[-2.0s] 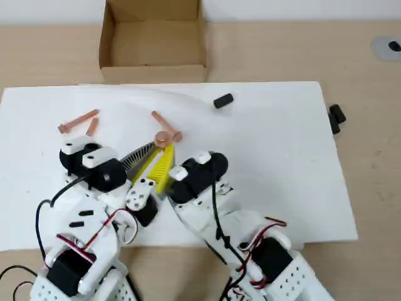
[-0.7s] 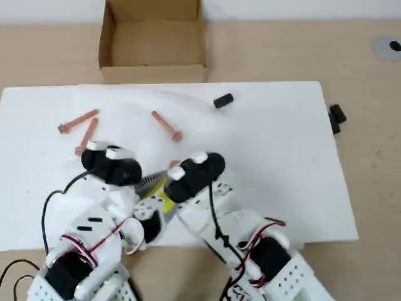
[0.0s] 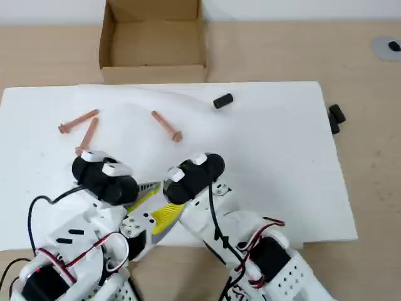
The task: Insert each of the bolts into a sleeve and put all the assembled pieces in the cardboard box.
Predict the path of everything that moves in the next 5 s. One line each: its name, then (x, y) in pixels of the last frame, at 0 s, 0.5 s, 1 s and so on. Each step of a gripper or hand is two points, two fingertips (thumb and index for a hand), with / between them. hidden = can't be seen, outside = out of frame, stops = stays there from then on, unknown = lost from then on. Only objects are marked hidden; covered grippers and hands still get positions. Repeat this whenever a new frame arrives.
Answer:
left gripper: (165, 182)/(190, 198) (126, 137)/(157, 142) (93, 132)/(124, 135) (81, 136)/(112, 139) (89, 145)/(121, 150) (87, 147)/(118, 149) (81, 147)/(113, 147) (79, 149)/(110, 146) (75, 152)/(105, 145) stops
right gripper: (177, 176)/(187, 170) (208, 154)/(219, 150) (192, 86)/(204, 82) (187, 51)/(199, 48) (195, 63)/(206, 60) (203, 66)/(214, 63) (212, 65)/(225, 62) (231, 76)/(241, 70) (233, 91)/(240, 80) (231, 99)/(232, 86) (229, 96)/(230, 84)

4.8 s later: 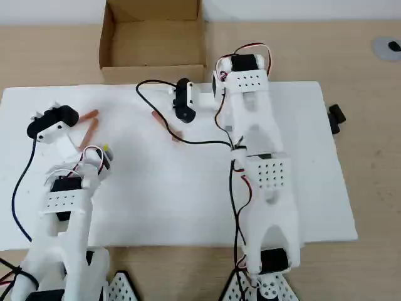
black sleeve: hidden (215, 91) hidden hidden hidden hidden (238, 53) (249, 50) (252, 49) (250, 50) (246, 51)
left gripper: (76, 151)/(106, 145) (76, 151)/(106, 145) (76, 151)/(106, 145) (76, 151)/(106, 145) (76, 151)/(106, 145) (76, 151)/(106, 145) (77, 151)/(106, 145) (84, 151)/(100, 149) (92, 155)/(104, 155) (96, 156)/(103, 156) (96, 156)/(103, 156)
right gripper: (229, 100)/(229, 87) (229, 92)/(230, 79) (225, 89)/(227, 77) (222, 87)/(224, 75) (222, 83)/(226, 72) (229, 78)/(236, 68) (238, 73)/(247, 65) (264, 72)/(275, 67) (281, 95)/(293, 92) (290, 141)/(302, 140) (283, 165)/(295, 163)

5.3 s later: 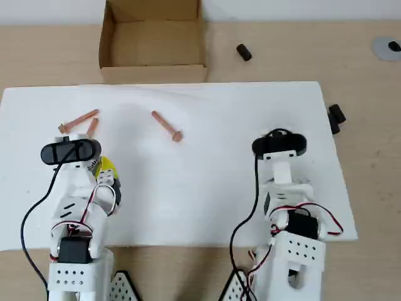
black sleeve: (244, 52) (238, 55) (232, 57) (225, 60) (219, 63) (212, 65) (214, 64) (217, 63) (219, 83) (220, 117) (221, 137)
black sleeve: (338, 114) (338, 114) (338, 114) (340, 101) (343, 81) (347, 61) (296, 63) (246, 64) (229, 81) (236, 110) (239, 127)
black sleeve: (333, 124) (333, 124) (333, 124) (336, 110) (339, 88) (343, 65) (295, 66) (247, 66) (235, 87) (247, 120) (254, 140)
right gripper: (279, 179)/(291, 177) (277, 183)/(289, 183) (276, 190)/(287, 189) stops
human hand: outside outside outside outside outside (331, 64)/(340, 53) (281, 66)/(290, 53) (231, 68)/(239, 53) (227, 86)/(228, 66) (254, 114)/(245, 87) (271, 130)/(254, 99)

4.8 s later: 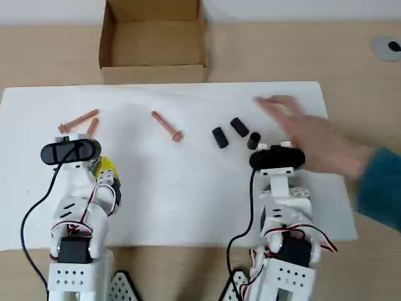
left gripper: (96, 156)/(103, 156) (96, 156)/(103, 156) (96, 156)/(103, 156) (96, 156)/(103, 156) (96, 156)/(103, 156) (95, 157)/(103, 157) (92, 160)/(101, 160) (86, 166)/(100, 166) (79, 144)/(103, 138) (76, 145)/(100, 140) (76, 146)/(100, 141)
right gripper: (276, 193)/(287, 191) (276, 193)/(287, 191) (276, 193)/(287, 191) (276, 193)/(287, 191) (274, 195)/(286, 193) (275, 191)/(287, 186) (282, 171)/(293, 165) (284, 156)/(296, 148) (268, 151)/(281, 144) (258, 142)/(273, 137) (257, 141)/(271, 135)

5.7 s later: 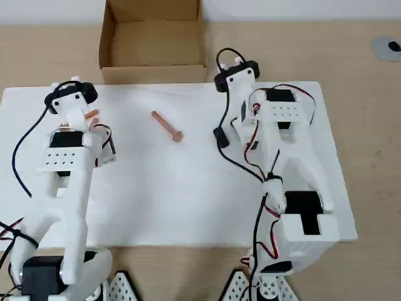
left gripper: (76, 147)/(99, 142) (76, 149)/(99, 143) (76, 150)/(99, 144) (73, 149)/(94, 143) (73, 149)/(94, 143) (73, 149)/(94, 143) (73, 149)/(94, 143) (73, 149)/(94, 143) (72, 152)/(93, 146) (70, 155)/(92, 150) (70, 156)/(91, 152)
right gripper: (254, 139)/(269, 133) (254, 139)/(269, 134) (256, 140)/(268, 135) (267, 130)/(278, 125) (253, 157)/(264, 152) (246, 176)/(257, 170) (247, 183)/(257, 176) (250, 186)/(258, 178) (249, 181)/(258, 173) (247, 173)/(256, 165) (247, 169)/(256, 161)

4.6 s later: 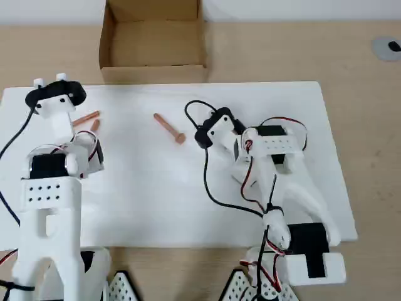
copper bolt: (170, 129) (170, 129) (170, 129) (170, 129) (170, 129) (170, 129) (174, 131) (181, 133) (186, 131) (188, 130) (189, 129)
copper bolt: (80, 122) (80, 122) (80, 122) (80, 122) (80, 122) (80, 122) (83, 122) (86, 122) stops
copper bolt: (89, 139) (89, 139) (89, 139) (89, 139) (89, 139) (89, 139) (93, 140) (100, 143) (104, 144) stops
black sleeve: hidden (224, 139) (224, 139) hidden hidden (225, 139) (229, 142) hidden hidden hidden (367, 105)
black sleeve: (241, 129) (241, 129) (241, 129) (241, 129) (241, 129) (241, 129) (243, 134) hidden hidden (343, 99) (370, 91)
white paper sheet: (191, 167) (191, 167) (191, 167) (191, 167) (191, 167) (191, 167) (195, 169) (202, 169) (207, 166) stops
right gripper: (247, 172)/(256, 164) (247, 169)/(256, 161) (249, 167)/(258, 159) (249, 171)/(258, 162) (247, 173)/(256, 165) (248, 172)/(257, 164) (258, 167)/(267, 159) (271, 161)/(280, 152) (277, 160)/(286, 151) (274, 166)/(283, 157) (273, 169)/(281, 161)

